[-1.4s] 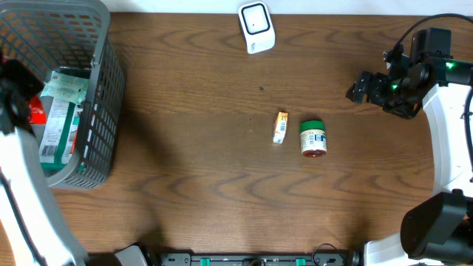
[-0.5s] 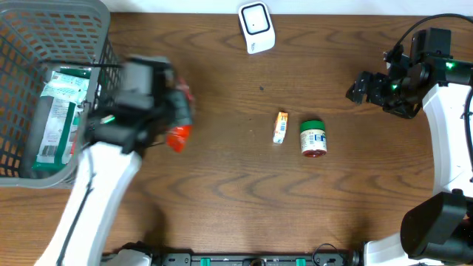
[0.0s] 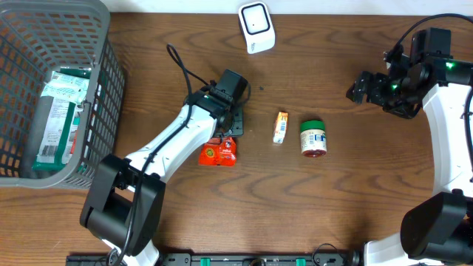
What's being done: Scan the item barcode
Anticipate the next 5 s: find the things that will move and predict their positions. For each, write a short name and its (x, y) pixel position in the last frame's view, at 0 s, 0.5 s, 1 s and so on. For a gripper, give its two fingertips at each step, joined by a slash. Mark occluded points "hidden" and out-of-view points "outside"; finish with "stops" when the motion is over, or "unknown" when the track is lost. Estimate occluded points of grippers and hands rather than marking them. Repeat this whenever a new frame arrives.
red snack bag: (220, 139) (222, 141) (225, 144) (228, 146) (227, 148) (226, 149) (226, 149) (226, 149) (227, 150) (223, 151) (223, 150)
robot's left gripper: (223, 128)/(238, 128) (229, 123)/(230, 123) (232, 150)/(233, 150) (235, 133)/(238, 134) (241, 127)/(243, 127) (238, 130)/(245, 131) (243, 136)/(245, 137) (246, 142)/(249, 142) (225, 129)/(228, 130) (220, 136)/(224, 137) (239, 156)/(242, 157)

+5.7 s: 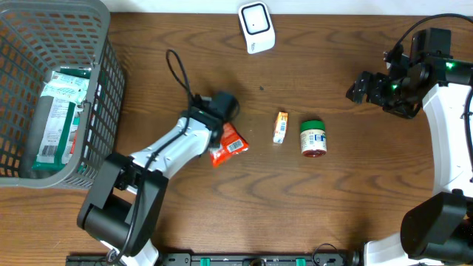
red snack bag: (220, 139) (221, 136) (231, 132) (240, 129) (243, 128) (246, 127) (249, 126) (251, 125) (252, 125) stops
robot's left gripper: (194, 136)/(201, 137) (194, 136)/(202, 137) (213, 137)/(220, 137) (227, 129)/(234, 130) (228, 121)/(236, 123) (234, 120)/(241, 121) (249, 125)/(256, 127) (241, 113)/(249, 116) (227, 121)/(235, 122) (232, 130)/(240, 132) (235, 130)/(243, 131)

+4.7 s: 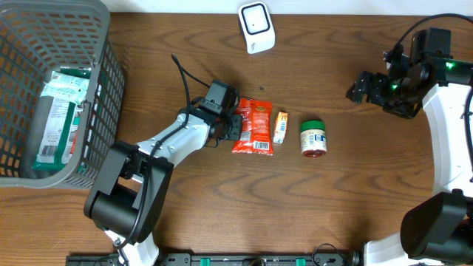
red snack bag: (253, 126) (256, 128) (261, 129) (262, 130) (263, 130) (263, 130) (263, 130) (263, 130) (264, 130) stops
robot's left gripper: (233, 129)/(241, 130) (239, 132)/(247, 134) (244, 134)/(252, 137) (247, 133)/(254, 137) (249, 132)/(256, 137) (257, 134)/(263, 139) (243, 111)/(251, 114) (229, 122)/(233, 122) (235, 115)/(239, 115) (244, 114)/(248, 115) (234, 111)/(237, 111)

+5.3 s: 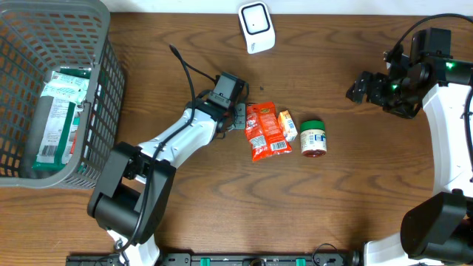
thin red stick sachet: (75, 136) (75, 136) (75, 136) (75, 136) (75, 136) (75, 136) (75, 136) (75, 136) (78, 137) (91, 134) (110, 125)
robot's left gripper: (236, 118)/(240, 118) (239, 121)/(242, 121) (240, 121)/(243, 121) (243, 123)/(247, 123) (185, 74)/(208, 74) (35, 67)/(73, 50) (43, 132)/(71, 111) (58, 140)/(82, 123) (73, 145)/(88, 135) (74, 134)/(75, 133) (33, 98)/(35, 97)

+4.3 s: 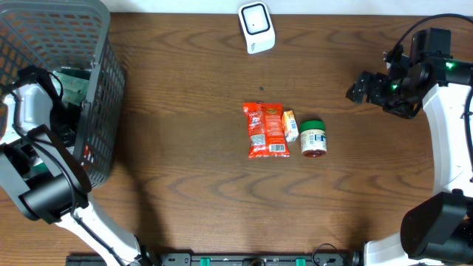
thin red stick sachet: (83, 137) (102, 129) (122, 120) (141, 112) (176, 122) (211, 132) (232, 138) stops
robot's left gripper: (79, 141)/(82, 139) (54, 115)/(56, 113) (31, 83)/(33, 81) (148, 107)/(151, 107) (235, 131)/(237, 130) (225, 138)/(249, 134) (235, 128)/(236, 128) (234, 130)/(235, 130) (236, 139)/(237, 139) (239, 136)/(244, 137) (218, 130)/(222, 130)

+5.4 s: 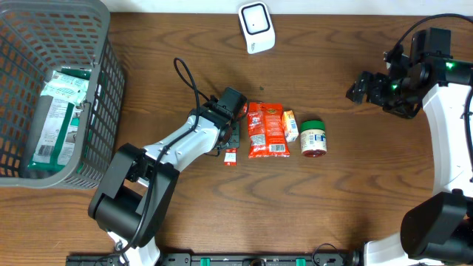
robot's left gripper: (223, 141)/(227, 141) (228, 139)/(232, 139) (226, 134)/(230, 134) (192, 96)/(208, 97) (73, 59)/(114, 47) (4, 73)/(42, 51) (19, 70)/(53, 48) (29, 84)/(52, 58) (45, 97)/(54, 76) (52, 98)/(60, 78) (54, 100)/(62, 79)

